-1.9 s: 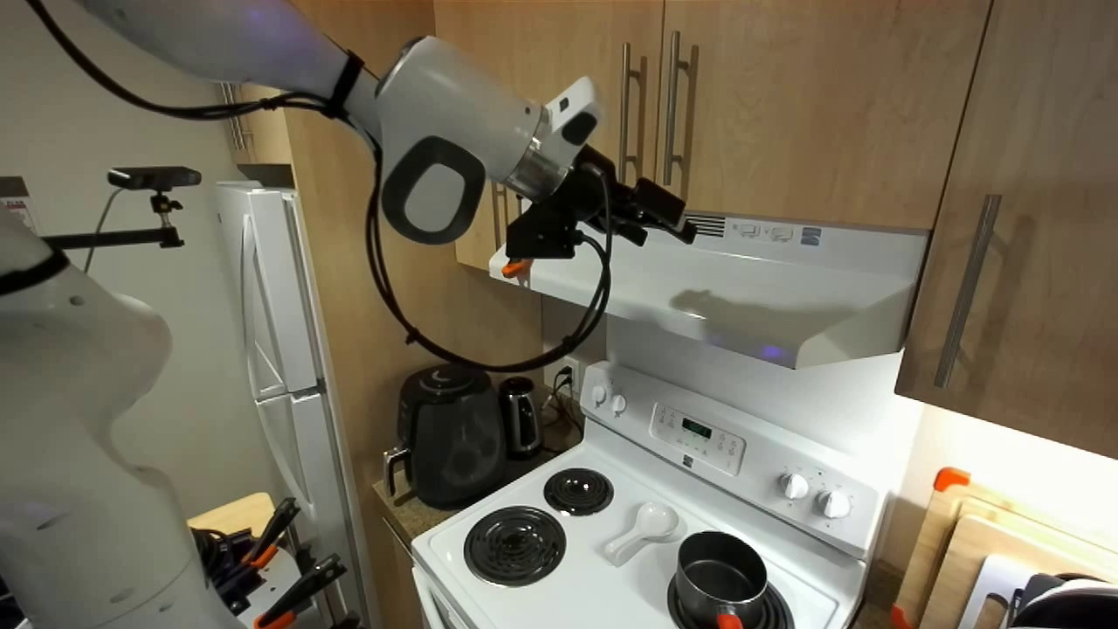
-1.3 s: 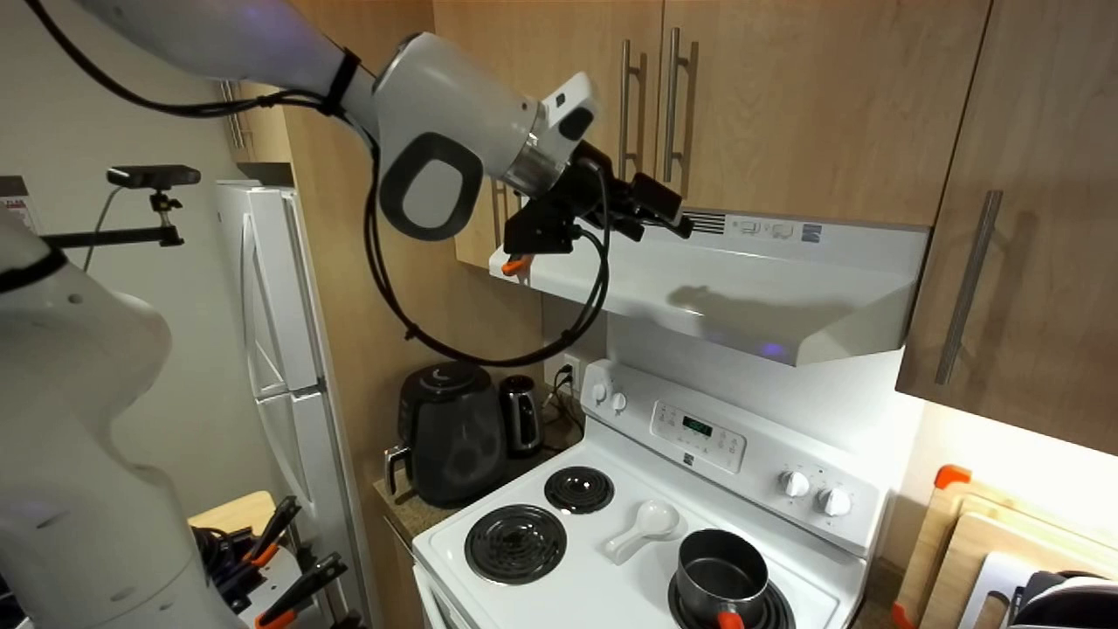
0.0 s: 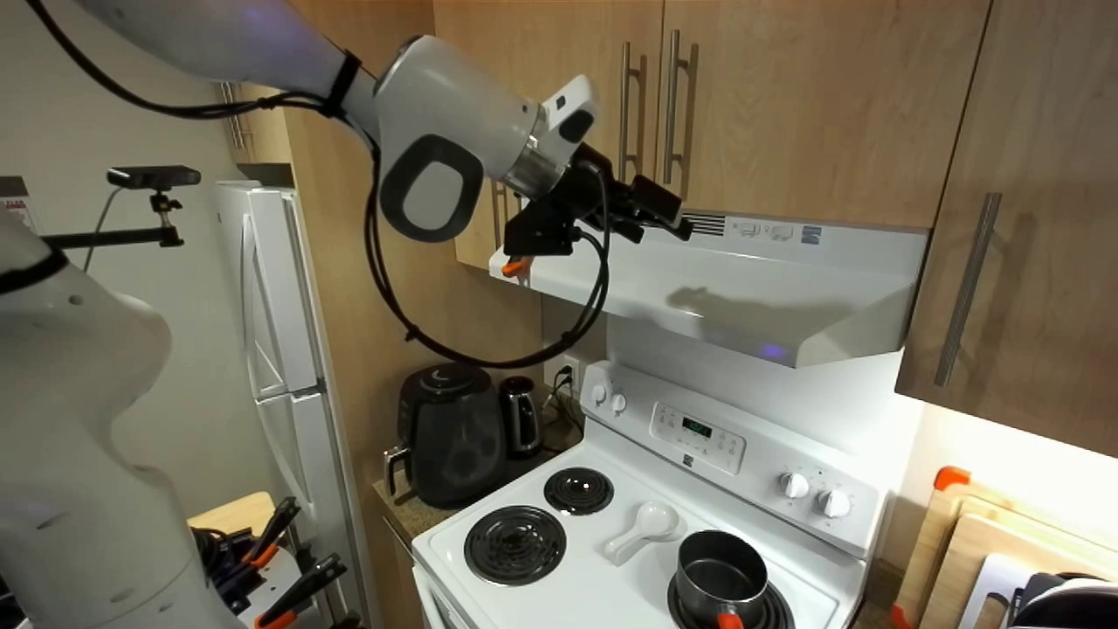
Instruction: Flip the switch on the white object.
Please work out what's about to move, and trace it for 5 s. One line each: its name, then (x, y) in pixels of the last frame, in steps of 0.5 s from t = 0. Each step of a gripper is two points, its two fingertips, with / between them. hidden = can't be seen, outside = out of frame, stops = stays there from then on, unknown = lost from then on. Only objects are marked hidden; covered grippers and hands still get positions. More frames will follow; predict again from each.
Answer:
gripper: (686, 233)/(642, 236) (688, 241)/(643, 243) (721, 232)/(675, 235) (712, 243)/(671, 235) (721, 224)/(680, 215) (743, 232)/(700, 222) (746, 234)/(721, 228) (735, 224)/(733, 223) (731, 224)/(731, 223) (735, 229)/(735, 229) (741, 229)/(741, 229)

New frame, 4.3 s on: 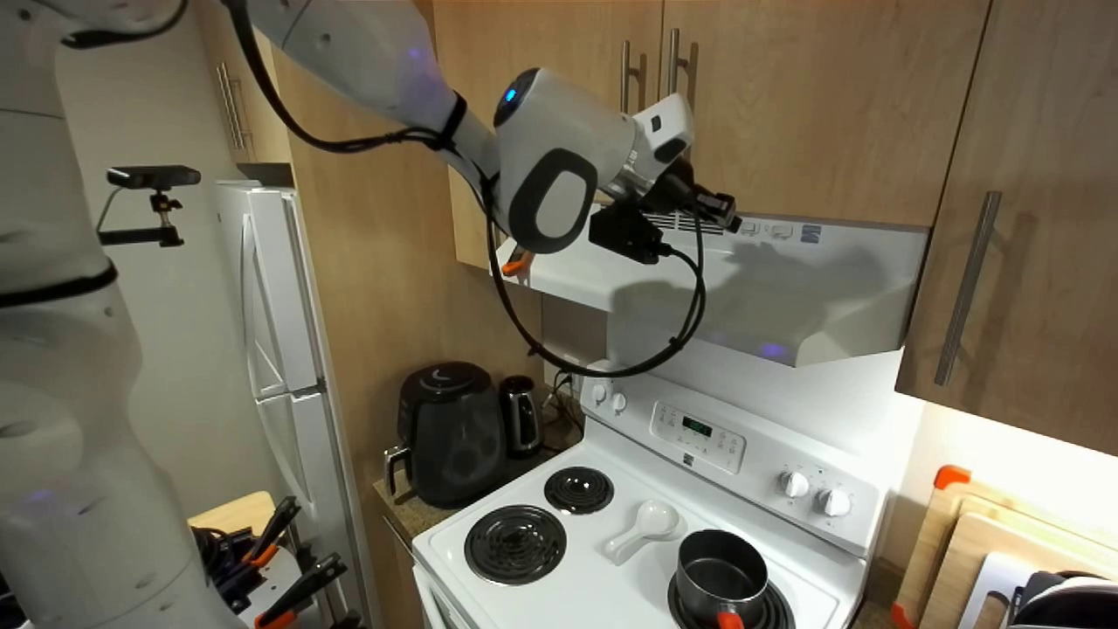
gripper: (735, 226)/(734, 226) (738, 229)/(737, 229) (744, 230)/(743, 229) (744, 229)/(743, 229) (744, 229)/(743, 229) (747, 229)/(739, 228) (779, 238)/(745, 232) (894, 237)/(824, 230) (897, 225)/(825, 226) (776, 216)/(720, 218) (715, 237)/(665, 231)

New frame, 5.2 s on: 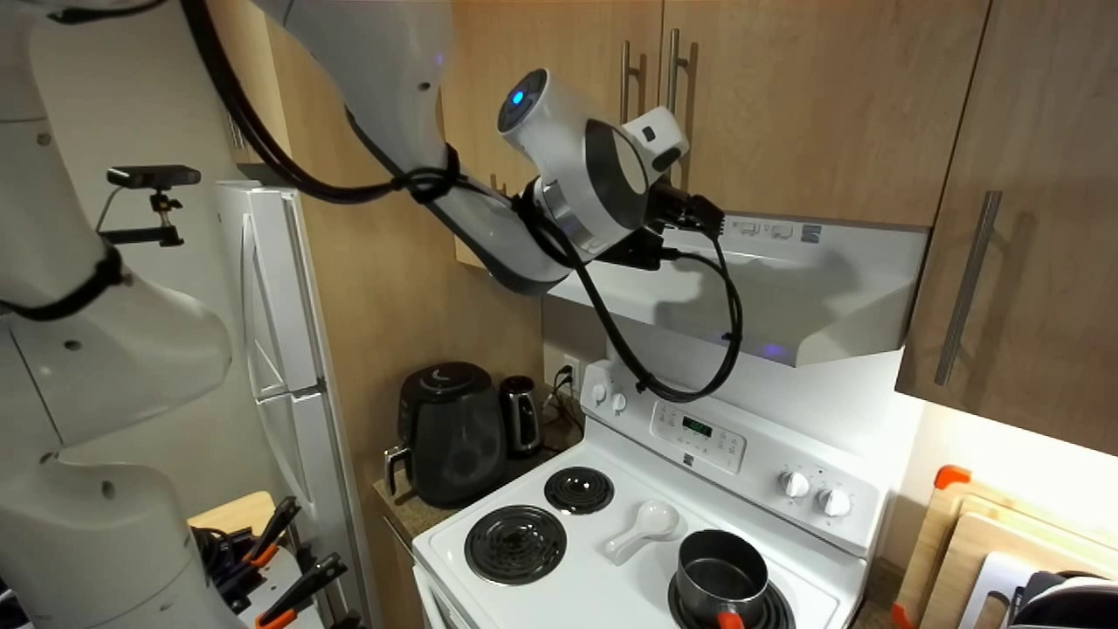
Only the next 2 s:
gripper: (714, 234)/(664, 229) (708, 234)/(656, 230) (697, 235)/(642, 232) (680, 237)/(625, 234) (674, 261)/(620, 257)

